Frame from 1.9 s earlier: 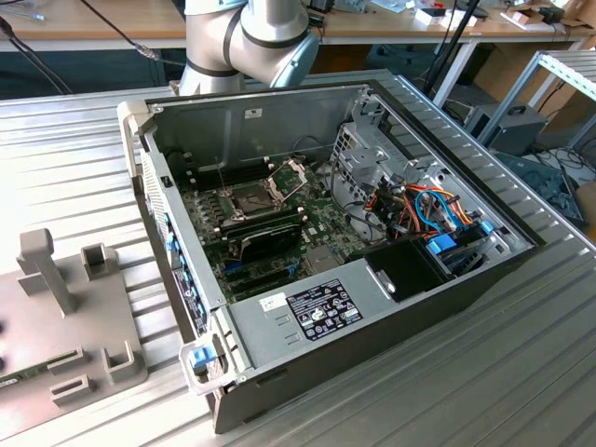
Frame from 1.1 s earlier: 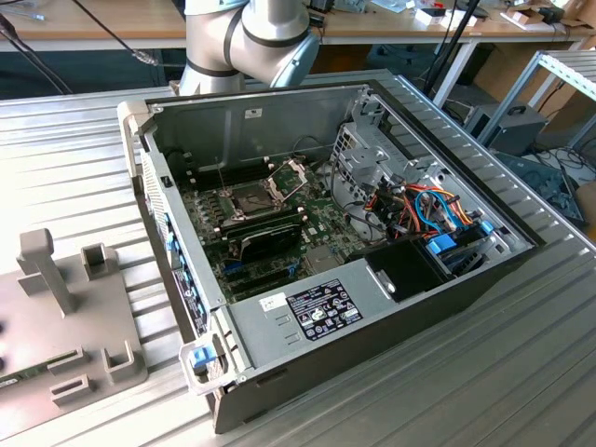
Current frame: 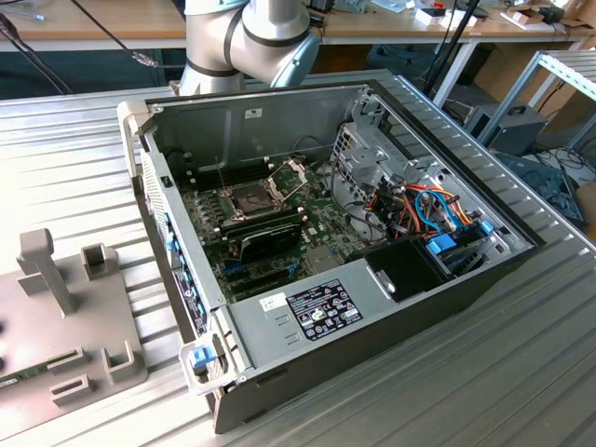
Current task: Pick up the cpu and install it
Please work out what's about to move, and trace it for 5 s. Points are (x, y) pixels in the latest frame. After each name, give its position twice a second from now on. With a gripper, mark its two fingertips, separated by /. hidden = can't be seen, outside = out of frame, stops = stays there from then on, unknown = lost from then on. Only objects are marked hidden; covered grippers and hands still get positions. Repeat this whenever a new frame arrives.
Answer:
gripper: outside outside outside outside outside outside outside outside outside (4, 220)/outside (17, 217)/outside

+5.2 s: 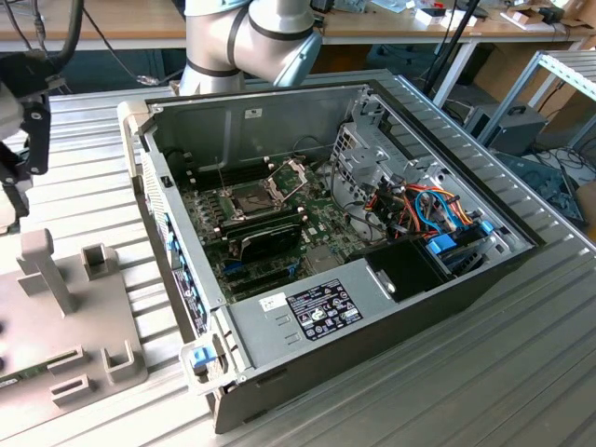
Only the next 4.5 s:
silver CPU chip: (0, 217) (13, 213) (28, 209) (51, 204) (78, 198) (103, 193) (128, 188) (161, 181) (188, 176) (211, 172)
gripper: (24, 216)/outside (45, 211)/outside (61, 208)/(1, 220) (80, 203)/(22, 215) (102, 199)/(46, 210) (127, 193)/(74, 204) (155, 187)/(105, 197) (182, 181)/(135, 191) (209, 175)/(164, 184) (226, 172)/(183, 180)

